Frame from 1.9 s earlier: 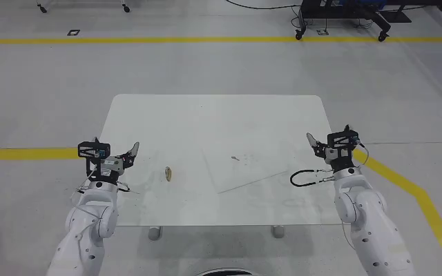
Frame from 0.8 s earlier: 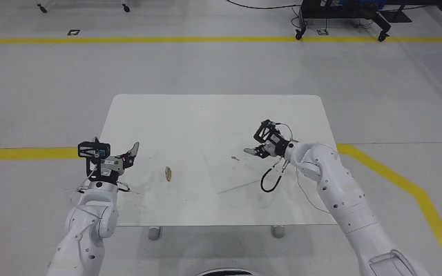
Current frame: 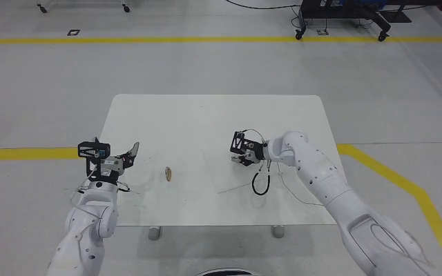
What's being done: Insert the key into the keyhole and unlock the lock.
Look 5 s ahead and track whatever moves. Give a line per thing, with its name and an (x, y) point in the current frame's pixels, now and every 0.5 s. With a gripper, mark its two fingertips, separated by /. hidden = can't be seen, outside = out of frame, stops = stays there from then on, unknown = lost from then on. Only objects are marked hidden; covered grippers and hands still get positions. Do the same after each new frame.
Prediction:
small silver key: (235, 158) hidden (253, 129) (254, 131) (222, 132) (214, 130) (211, 132) (208, 133) (206, 134) (205, 138) (205, 140)
robot's left gripper: (97, 139)/(142, 144) (97, 139)/(142, 144) (97, 139)/(142, 144) (107, 138)/(146, 143) (177, 142)/(182, 152) (197, 143)/(201, 150) (209, 141)/(212, 145) (210, 140)/(212, 141) (205, 135)/(205, 135) stops
robot's right gripper: (232, 162)/(236, 150) (232, 150)/(232, 149) (253, 125)/(253, 125) (254, 128)/(254, 128) (222, 126)/(222, 126) (216, 122)/(216, 122) (211, 127)/(211, 127) (208, 129)/(208, 129) (208, 132)/(208, 132) (206, 140)/(206, 140) (208, 140)/(208, 139)

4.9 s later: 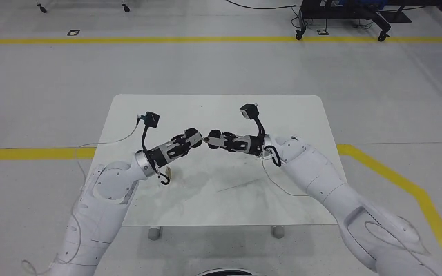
small silver key: (205, 139) (206, 142) (204, 139) (226, 124) (226, 124) (226, 124) (226, 124) (226, 124) (226, 120) (217, 117) (205, 122)
brass padlock: (168, 174) (168, 174) (168, 174) (168, 174) (168, 173) (168, 173) (168, 172) (178, 164) (190, 161) (199, 158) (199, 146)
robot's left gripper: (202, 135)/(202, 135) (204, 138)/(204, 138) (189, 129)/(196, 133) (139, 156)/(171, 178) (143, 162)/(178, 176) (156, 168)/(173, 176) (167, 170)/(169, 171) (175, 159)/(176, 159) (183, 153)/(183, 153) (202, 154)/(202, 154) (203, 144)/(203, 144)
robot's right gripper: (209, 141)/(207, 139) (207, 140)/(207, 140) (209, 138)/(209, 138) (230, 124)/(230, 124) (230, 124)/(230, 124) (230, 124)/(230, 124) (230, 124)/(230, 124) (230, 124)/(230, 124) (230, 124)/(230, 124) (220, 119)/(220, 119) (211, 120)/(211, 120)

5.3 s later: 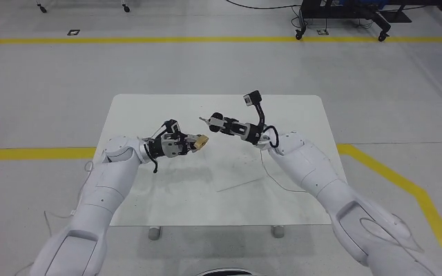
small silver key: (204, 120) (197, 121) (201, 116) (200, 127) (201, 131) (200, 130) (200, 128) stops
brass padlock: (199, 141) (191, 136) (189, 130) (193, 124) (192, 121) (190, 119) stops
robot's left gripper: (203, 139)/(203, 138) (199, 130)/(199, 130) (196, 126)/(196, 126) (196, 117)/(196, 117) (193, 116)/(193, 115) (192, 112)/(192, 112) stops
robot's right gripper: (209, 120)/(209, 120) (203, 120)/(203, 120) (207, 113)/(207, 113) (204, 127)/(204, 127) (204, 132)/(204, 132) (205, 129)/(205, 130) (204, 129)/(204, 129) stops

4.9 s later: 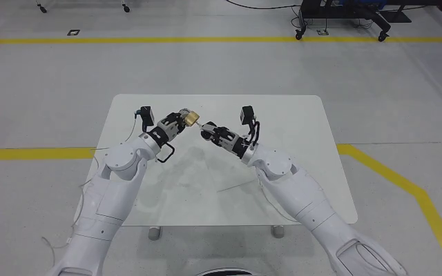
small silver key: (200, 125) (203, 129) (203, 136) (200, 145) (202, 139) (204, 135) (204, 135) (204, 135) (204, 136) (203, 131) (203, 128)
brass padlock: (190, 117) (188, 118) (190, 122) (195, 125) (198, 127) (198, 127) (199, 127) (199, 129) (198, 130) (197, 124) (196, 120)
robot's left gripper: (192, 111)/(192, 111) (191, 112)/(191, 112) (189, 115)/(189, 115) (197, 119)/(197, 118) (199, 121)/(199, 121) (199, 121)/(199, 120) (201, 121)/(201, 120) (202, 125)/(202, 124) (200, 124)/(200, 124) (193, 114)/(193, 113) (197, 112)/(197, 112)
robot's right gripper: (202, 126)/(202, 126) (200, 128)/(200, 128) (205, 136)/(205, 136) (201, 147)/(201, 147) (203, 142)/(203, 142) (204, 138)/(204, 138) (205, 137)/(205, 137) (205, 138)/(205, 138) (204, 137)/(204, 138) (205, 134)/(204, 140) (206, 135)/(206, 135)

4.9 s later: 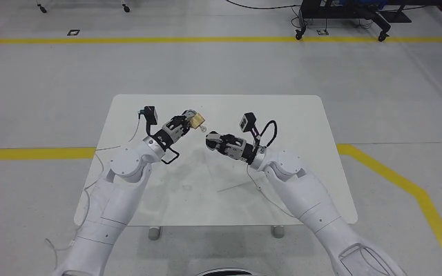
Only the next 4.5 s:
small silver key: (202, 128) (204, 129) (201, 127) (205, 131) (207, 132) (207, 132) (199, 139) (220, 158) (227, 162) (227, 162)
brass padlock: (195, 119) (198, 121) (195, 119) (199, 124) (200, 125) (201, 124) (195, 128) (217, 149) (225, 154) (225, 154)
robot's left gripper: (196, 112)/(196, 112) (199, 114)/(199, 113) (196, 113)/(196, 112) (200, 116)/(200, 116) (202, 118)/(202, 117) (202, 115)/(202, 115) (196, 113)/(196, 112) (219, 140)/(220, 140) (217, 148)/(229, 142) (162, 119)/(180, 116)
robot's right gripper: (206, 136)/(206, 136) (206, 133)/(206, 133) (208, 132)/(206, 139) (206, 132)/(204, 138) (206, 133)/(206, 133) (210, 133)/(210, 133) (223, 121)/(212, 135) (281, 107)/(262, 125) (281, 107)/(262, 125) (303, 100)/(288, 112)

